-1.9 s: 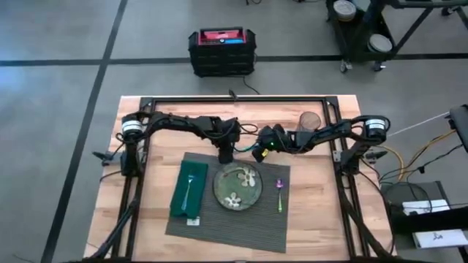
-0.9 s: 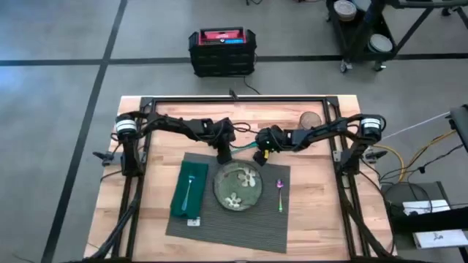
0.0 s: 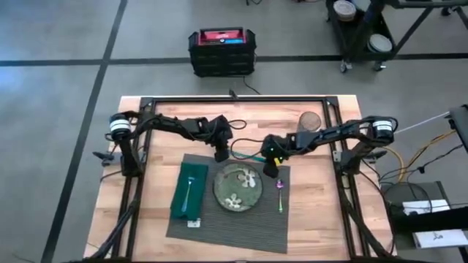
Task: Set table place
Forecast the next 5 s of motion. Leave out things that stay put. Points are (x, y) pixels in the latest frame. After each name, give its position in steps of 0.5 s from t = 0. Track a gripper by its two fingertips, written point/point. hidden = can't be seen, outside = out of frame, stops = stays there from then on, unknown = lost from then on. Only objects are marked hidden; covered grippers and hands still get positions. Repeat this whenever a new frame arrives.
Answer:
iridescent table knife: (248, 156) (244, 151) (243, 150) (241, 149) (240, 145) (241, 144) (242, 145) (242, 148) (244, 150) stops
right gripper: (265, 165)/(268, 156) (260, 156)/(263, 147) (258, 150)/(262, 141) (254, 155)/(257, 146) (247, 151)/(250, 142) (248, 148)/(251, 140) (246, 149)/(250, 140) (243, 147)/(247, 138) (240, 145)/(244, 136) (247, 150)/(250, 141) (249, 155)/(250, 146)

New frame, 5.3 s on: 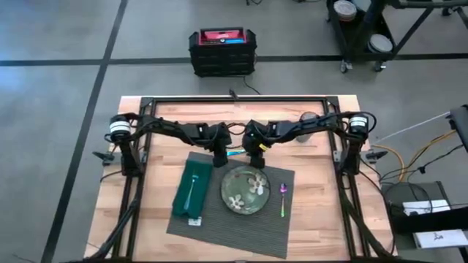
iridescent table knife: (245, 151) (246, 152) (246, 152) (246, 150) (248, 146) (249, 142) (247, 145) (244, 151) stops
left gripper: (227, 157)/(227, 148) (228, 157)/(228, 148) (228, 157)/(228, 147) (226, 155)/(227, 145) (224, 153)/(226, 142) (227, 152)/(229, 141) (228, 154)/(231, 144) (223, 160)/(225, 150) (222, 166)/(225, 156) (223, 160)/(226, 150) (222, 157)/(225, 147)
right gripper: (250, 156)/(251, 147) (252, 157)/(252, 148) (250, 155)/(250, 149) (249, 152)/(250, 149) (251, 148)/(252, 146) (249, 145)/(251, 143) (248, 146)/(249, 144) (247, 151)/(247, 149) stops

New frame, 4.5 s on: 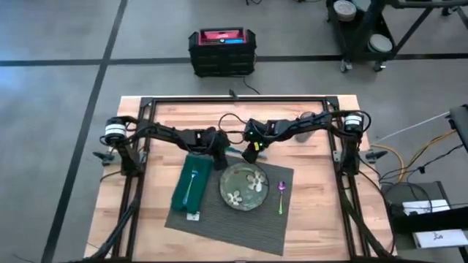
folded green napkin: (192, 184) (192, 184) (191, 185) (191, 190) (192, 195) stops
iridescent fork: (190, 186) (190, 186) (190, 187) (191, 192) (192, 197) stops
left gripper: (223, 160)/(226, 150) (222, 157)/(225, 147) (218, 158)/(221, 148) (213, 164)/(217, 154) (212, 166)/(216, 157) (212, 163)/(216, 153) (229, 160)/(233, 150) (236, 153)/(241, 144) (237, 151)/(241, 142) stops

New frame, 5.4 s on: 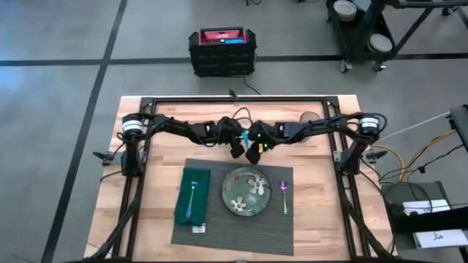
folded green napkin: (192, 196) (192, 196) (192, 196) (192, 196) (192, 196) (192, 196) (192, 196) (192, 196) (192, 196) (192, 195) (197, 188)
iridescent fork: (192, 198) (192, 198) (192, 198) (192, 198) (192, 198) (192, 198) (192, 198) (192, 198) (192, 198) (192, 197) (196, 190)
right gripper: (248, 153)/(251, 151) (246, 146)/(249, 145) (245, 142)/(248, 141) stops

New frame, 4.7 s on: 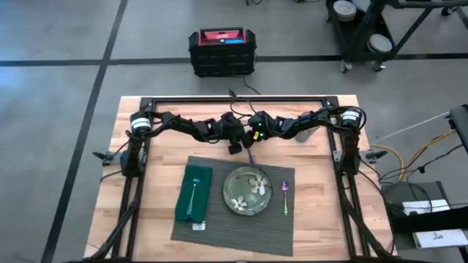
iridescent table knife: (247, 147) (251, 145) (254, 141) (262, 152) (271, 172) (276, 190) (276, 203) (276, 203) (281, 195) (280, 184) (281, 183)
gray ribbed placemat: (236, 205) (242, 201) (244, 199) (242, 201) (239, 203) (238, 205) (238, 205) (238, 204) (241, 200) (246, 196) (246, 196)
green floral plate: (247, 191) (254, 188) (256, 187) (254, 189) (252, 192) (250, 194) (250, 194) (250, 192) (253, 186) (255, 181) (255, 180)
folded green napkin: (193, 194) (201, 183) (203, 180) (203, 180) (201, 181) (200, 181) (199, 182) (199, 184) (199, 187) stops
iridescent fork: (192, 196) (200, 185) (203, 181) (201, 182) (199, 182) (197, 183) (197, 183) (197, 185) (198, 189) (199, 192) (200, 193)
iridescent spoon: (285, 198) (290, 201) (292, 202) (290, 206) (287, 211) (284, 213) (284, 214) (286, 209) (290, 197) (292, 185) (292, 183)
left gripper: (238, 142)/(241, 135) (235, 141)/(238, 133) (221, 149)/(225, 141) (207, 164)/(210, 158) (199, 175)/(202, 169) (197, 178)/(200, 172) (196, 180)/(199, 174) (195, 182)/(198, 177) (197, 186)/(199, 180) (207, 184)/(208, 175) (240, 187)/(241, 178)
right gripper: (244, 142)/(246, 140) (247, 142)/(249, 140) (252, 141)/(254, 138) (261, 154)/(264, 152) (270, 173)/(273, 173) (274, 190)/(277, 191) (274, 203)/(277, 204) (274, 203)/(277, 204) (279, 195)/(282, 195) (276, 185)/(277, 182) (272, 183)/(275, 175)

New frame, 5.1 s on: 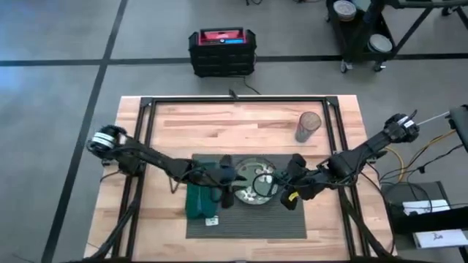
left gripper: (246, 188)/(246, 179) (267, 191)/(269, 182) (266, 192)/(267, 180) (260, 201)/(263, 178) (256, 204)/(255, 171) (260, 185)/(237, 151) (257, 183)/(233, 149) (257, 183)/(233, 149) (257, 183)/(233, 148) (256, 180)/(232, 147) (256, 173)/(231, 144)
right gripper: (271, 183)/(274, 175) (268, 186)/(271, 175) (271, 186)/(273, 175) (282, 191)/(283, 176) (284, 194)/(286, 177) (259, 193)/(259, 176) (248, 198)/(242, 184) (247, 200)/(240, 188) (246, 201)/(239, 192) (244, 197)/(240, 193) (242, 188)/(239, 185)

